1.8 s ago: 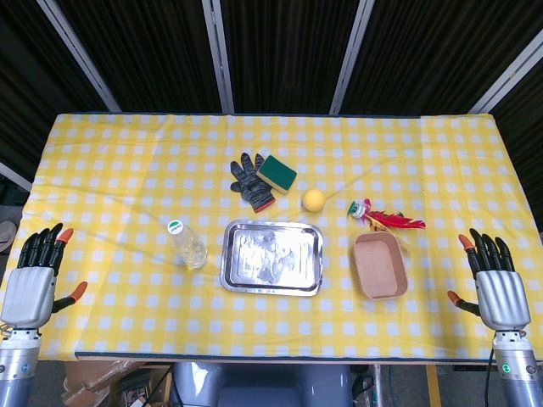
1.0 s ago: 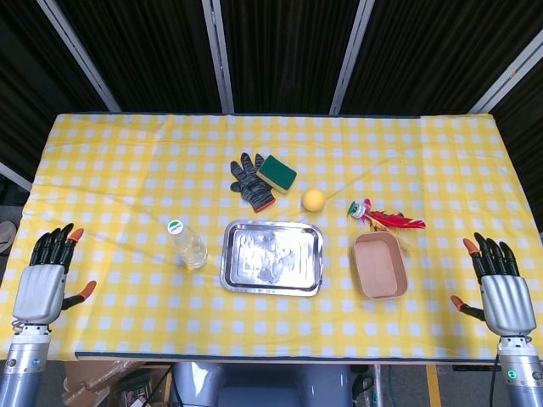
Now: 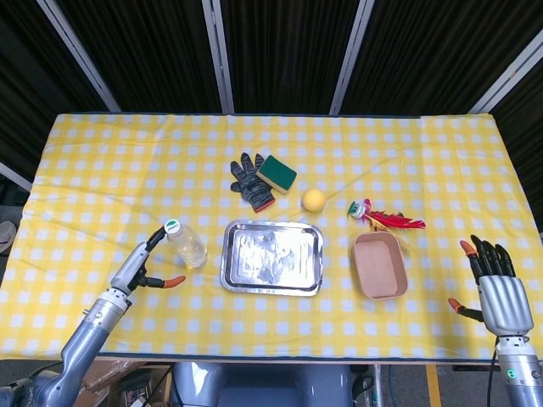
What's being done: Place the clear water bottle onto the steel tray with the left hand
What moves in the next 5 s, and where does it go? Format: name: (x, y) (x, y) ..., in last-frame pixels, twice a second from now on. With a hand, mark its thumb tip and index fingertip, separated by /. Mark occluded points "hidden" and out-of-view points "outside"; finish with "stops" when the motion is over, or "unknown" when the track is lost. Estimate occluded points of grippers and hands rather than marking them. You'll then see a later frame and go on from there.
clear water bottle: (187, 244) (195, 248) (195, 249) (209, 250) (225, 247) (237, 239) (238, 231) (225, 236) (234, 241) (234, 239) (225, 242)
left robot hand: (184, 277)/(176, 226) (201, 270)/(199, 228) (204, 260)/(204, 235) (217, 260)/(218, 236) (232, 257)/(232, 232) (246, 251)/(246, 223) (248, 245)/(249, 215) (235, 248)/(235, 220) (244, 254)/(247, 226) (243, 252)/(247, 223) (234, 254)/(236, 226)

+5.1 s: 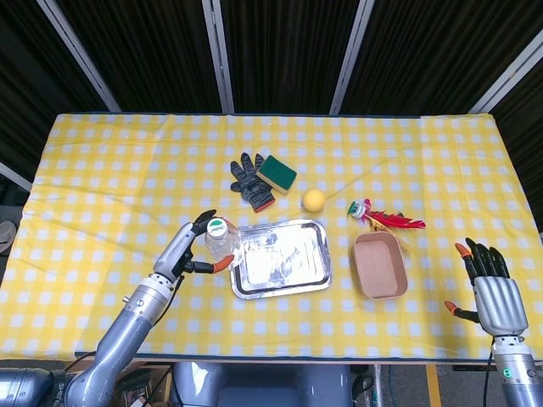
clear water bottle: (224, 243) (266, 249) (242, 241) (210, 238) (206, 236) (227, 241) (262, 243) (272, 248) (272, 253) stops
left robot hand: (232, 256)/(235, 228) (277, 263)/(277, 237) (253, 255)/(251, 227) (220, 249)/(219, 224) (217, 244)/(215, 220) (236, 249)/(234, 225) (273, 252)/(270, 228) (283, 256)/(280, 233) (283, 265)/(279, 237) (270, 273)/(266, 229) (222, 274)/(217, 219)

